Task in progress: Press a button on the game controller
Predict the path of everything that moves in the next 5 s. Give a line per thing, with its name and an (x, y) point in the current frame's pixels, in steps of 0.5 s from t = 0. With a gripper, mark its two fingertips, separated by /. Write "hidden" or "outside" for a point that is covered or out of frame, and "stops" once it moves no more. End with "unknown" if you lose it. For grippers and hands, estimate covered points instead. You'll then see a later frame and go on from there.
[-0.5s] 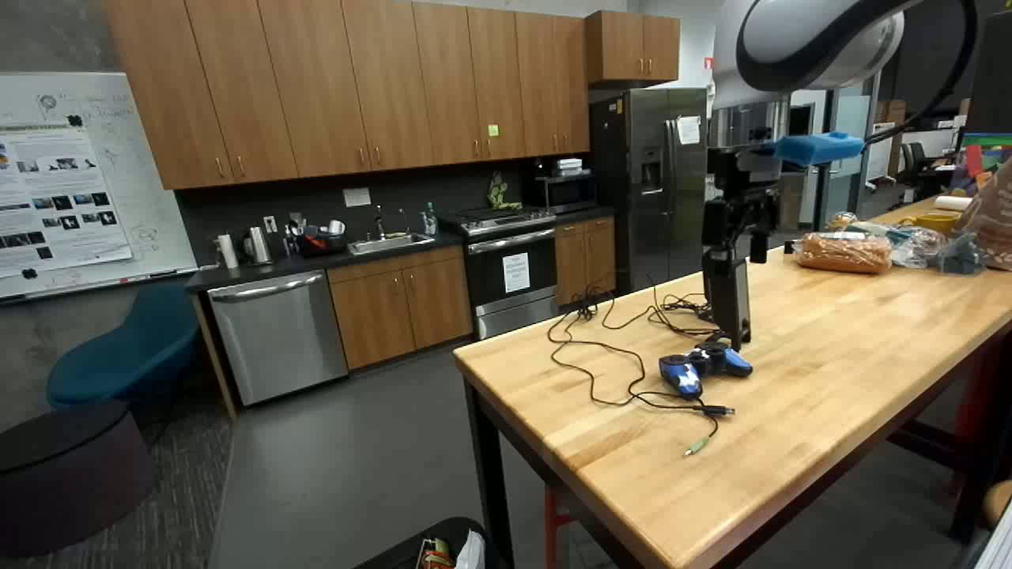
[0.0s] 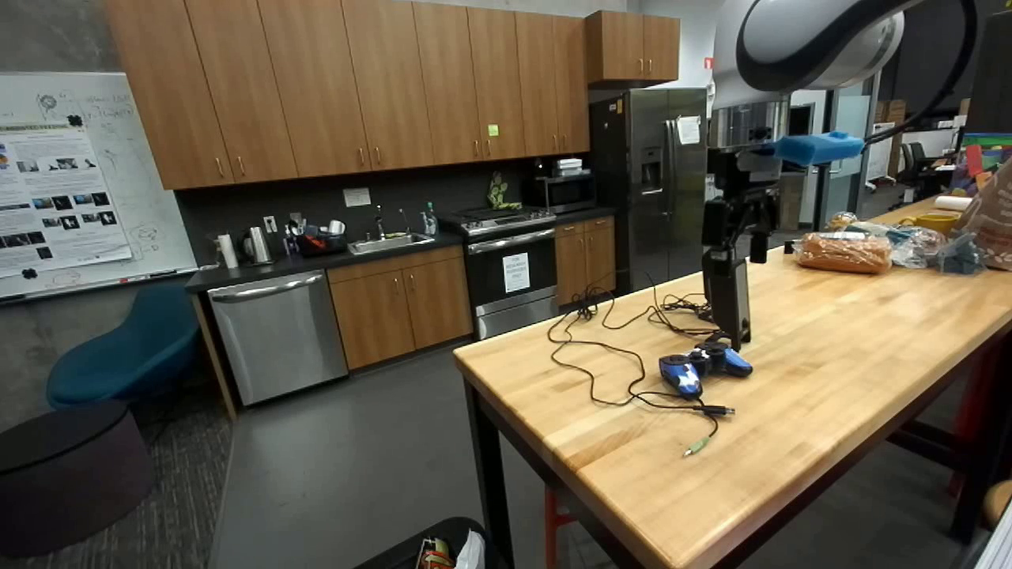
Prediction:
gripper: (756, 265)/(724, 279) (756, 265)/(724, 279) (756, 265)/(724, 279) (756, 265)/(724, 279) (755, 264)/(723, 278) (750, 278)/(719, 297) (741, 301)/(716, 318) (716, 324)/(710, 328) (697, 334)/(697, 334) (696, 344)/(696, 344) (699, 347)/(699, 347)

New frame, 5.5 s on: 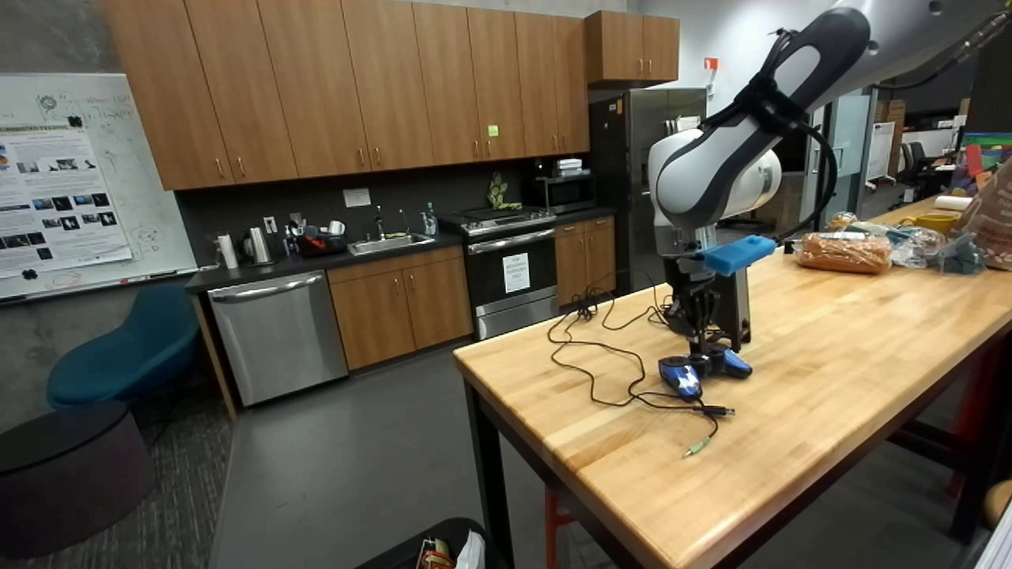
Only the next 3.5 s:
gripper: (700, 355)/(700, 355) (693, 345)/(692, 345) (694, 337)/(694, 337) (702, 350)/(702, 350) (707, 355)/(706, 356) (702, 351)/(702, 351) (703, 330)/(703, 330) (712, 312)/(703, 317)

